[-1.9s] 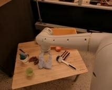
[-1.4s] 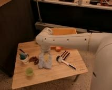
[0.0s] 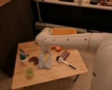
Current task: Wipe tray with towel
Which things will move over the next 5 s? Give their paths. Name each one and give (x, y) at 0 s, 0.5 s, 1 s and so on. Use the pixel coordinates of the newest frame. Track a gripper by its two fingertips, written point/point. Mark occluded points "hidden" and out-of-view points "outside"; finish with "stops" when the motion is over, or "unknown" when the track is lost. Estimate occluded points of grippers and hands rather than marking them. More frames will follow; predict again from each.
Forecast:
grey-blue towel: (45, 61) (45, 61) (45, 61) (45, 61) (45, 61) (45, 61) (45, 60) (48, 54) (50, 48) (54, 42) (56, 38)
robot's right gripper: (46, 61)/(44, 49) (46, 61)/(44, 49) (46, 60)/(44, 49) (45, 61)/(44, 50) (44, 65)/(42, 56) (39, 66)/(38, 61) (39, 62)/(39, 61) (41, 57)/(41, 56) (45, 49)/(45, 48) (50, 38)/(50, 38) (51, 36)/(51, 35)

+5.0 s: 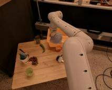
grey-blue towel: (56, 38) (56, 38) (56, 38) (59, 30) (59, 27) (59, 27) (58, 31) (58, 36) (58, 32) (58, 32) (59, 36)
robot's right gripper: (51, 36)/(51, 35) (51, 36)/(51, 35) (51, 36)/(51, 35) (53, 29)/(53, 28) (53, 27)/(53, 26) (53, 27)/(53, 26) (53, 32)/(53, 31) (52, 36)/(52, 36) (52, 31)/(52, 30) (52, 30)/(52, 30) (54, 34)/(54, 33)

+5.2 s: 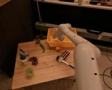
grey-blue towel: (59, 37) (65, 37) (68, 36) (67, 36) (67, 35) (63, 36) (58, 37) (59, 38) (64, 39) (68, 35) (65, 34)
robot's right gripper: (54, 36)/(54, 36) (60, 35)/(60, 34) (66, 34)/(66, 33) (66, 34)/(66, 33) (62, 33)/(62, 33) (51, 34)/(51, 33) (49, 35)/(49, 35) (55, 39)/(54, 38) (59, 38)/(59, 37) (64, 33)/(64, 33) (60, 32)/(60, 32)

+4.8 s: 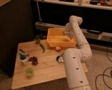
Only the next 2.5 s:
grey-blue towel: (69, 34) (61, 33) (56, 36) (57, 38) (64, 38) (67, 37)
robot's right gripper: (63, 33)/(63, 32) (55, 33)/(54, 32) (51, 36)/(51, 36) (52, 38)/(52, 37) (58, 38)/(58, 37) (63, 36)/(63, 35)

